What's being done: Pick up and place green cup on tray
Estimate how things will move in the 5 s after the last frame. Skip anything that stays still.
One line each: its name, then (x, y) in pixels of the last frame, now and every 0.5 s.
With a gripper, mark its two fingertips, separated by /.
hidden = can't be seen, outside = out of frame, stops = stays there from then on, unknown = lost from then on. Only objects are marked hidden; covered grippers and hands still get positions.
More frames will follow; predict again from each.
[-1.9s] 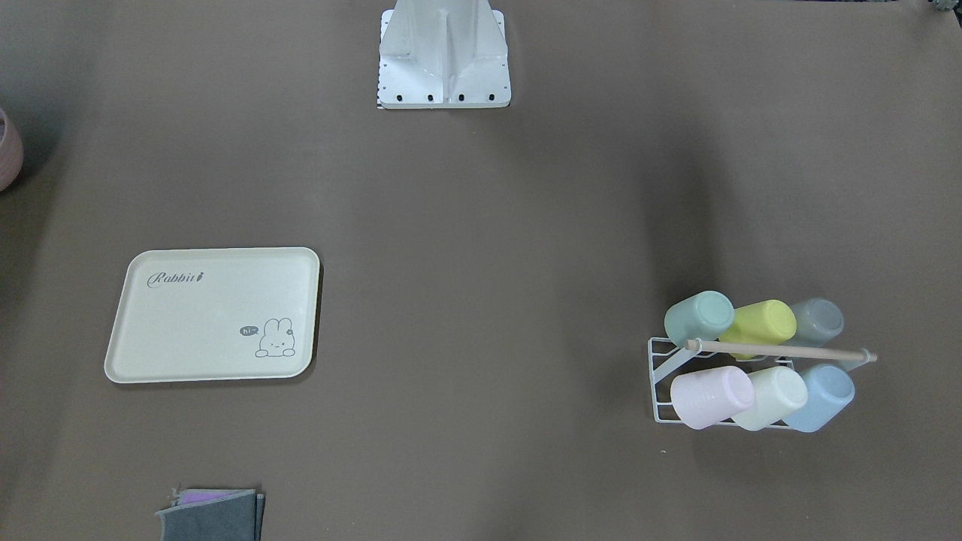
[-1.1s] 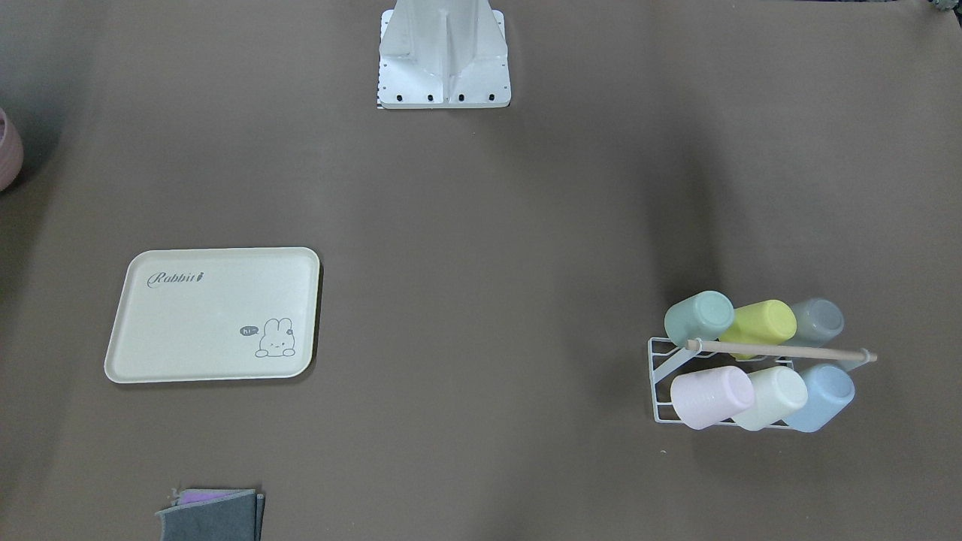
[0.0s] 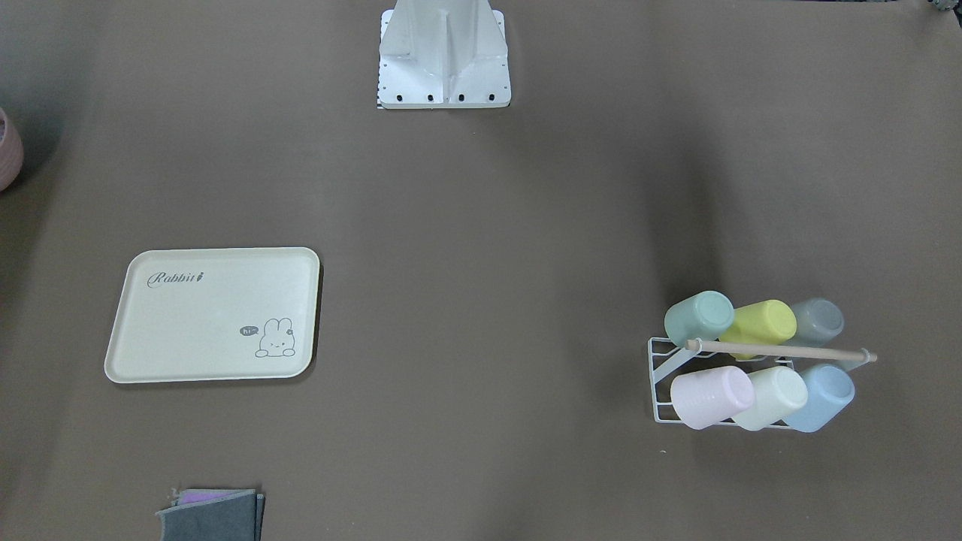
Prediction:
robot's left gripper: outside outside outside outside outside/(937, 184) (791, 180)/(728, 179) (670, 174)/(607, 155) (653, 181)/(610, 161) (650, 188)/(639, 176) (669, 221)/(688, 210) (670, 249)/(708, 236)
robot's right gripper: outside outside outside outside outside (45, 323)/outside (114, 354)/(60, 361) (121, 356)/(72, 362) (116, 337)/(70, 342) (126, 320)/(84, 326) (150, 314)/(115, 320)

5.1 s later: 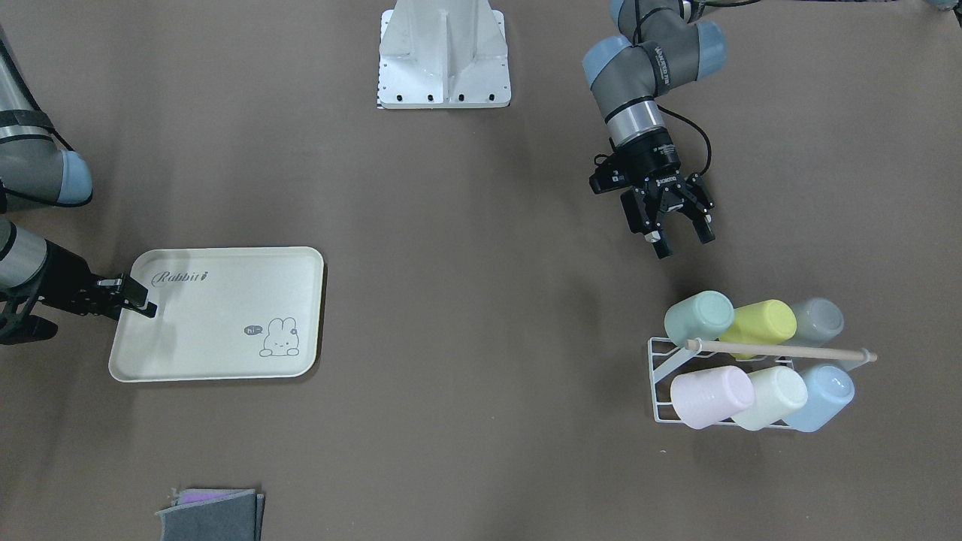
cream rabbit tray: (218, 313) (223, 313) (229, 313) (236, 312) (247, 311) (260, 309) (325, 291) (391, 272) (430, 265) (449, 267) (463, 269)
green cup: (699, 319) (699, 319) (699, 319) (699, 319) (700, 319) (701, 319) (707, 319) (713, 320) (721, 314) (730, 304) (735, 285)
robot's left gripper: (669, 256)/(708, 242) (676, 272)/(717, 256) (664, 285)/(708, 267) (670, 299)/(715, 279) (678, 316)/(722, 294) (683, 327)/(726, 304) (686, 330)/(728, 308) (696, 333)/(729, 315) (709, 336)/(743, 318) (715, 325)/(750, 307) (725, 291)/(766, 277)
robot's right gripper: (151, 314)/(119, 319) (139, 314)/(133, 314) (138, 314)/(134, 314) (148, 314)/(140, 315) (146, 313)/(143, 314) (166, 309)/(163, 309) (233, 296)/(230, 297) (306, 269)/(303, 270) (338, 264)/(335, 264) (355, 265)/(351, 266) (374, 266)/(371, 267)

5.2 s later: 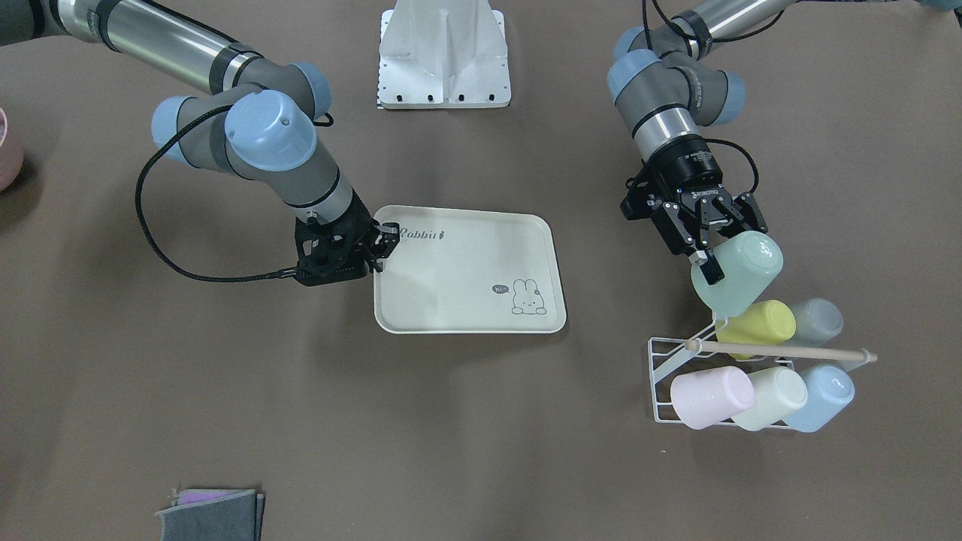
green cup: (737, 274) (665, 275) (594, 275) (534, 252) (474, 229) (442, 230) (432, 246) (435, 259) (439, 272) stops
robot's left gripper: (722, 282)/(763, 273) (673, 288)/(692, 290) (590, 283)/(587, 283) (519, 270)/(498, 255) (472, 249)/(449, 221) (451, 252)/(430, 217) (438, 272)/(416, 237) (446, 289)/(423, 256) stops
robot's right gripper: (377, 268)/(373, 269) (374, 269)/(371, 269) (367, 270)/(363, 270) (374, 269)/(353, 271) (370, 267)/(319, 270) (320, 280)/(265, 280) (201, 285)/(136, 288) (23, 268)/outside outside outside outside

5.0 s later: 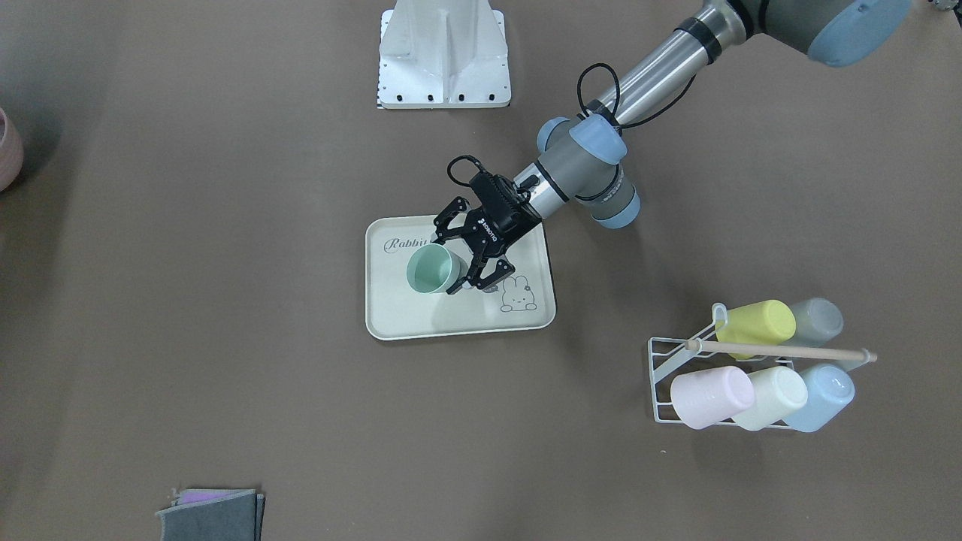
robot's left gripper: (445, 292)/(423, 258) (449, 292)/(422, 250) (438, 282)/(410, 236) (405, 251)/(374, 201) (414, 255)/(370, 209) (603, 283)/(531, 252) (851, 300)/(769, 285) outside outside outside outside

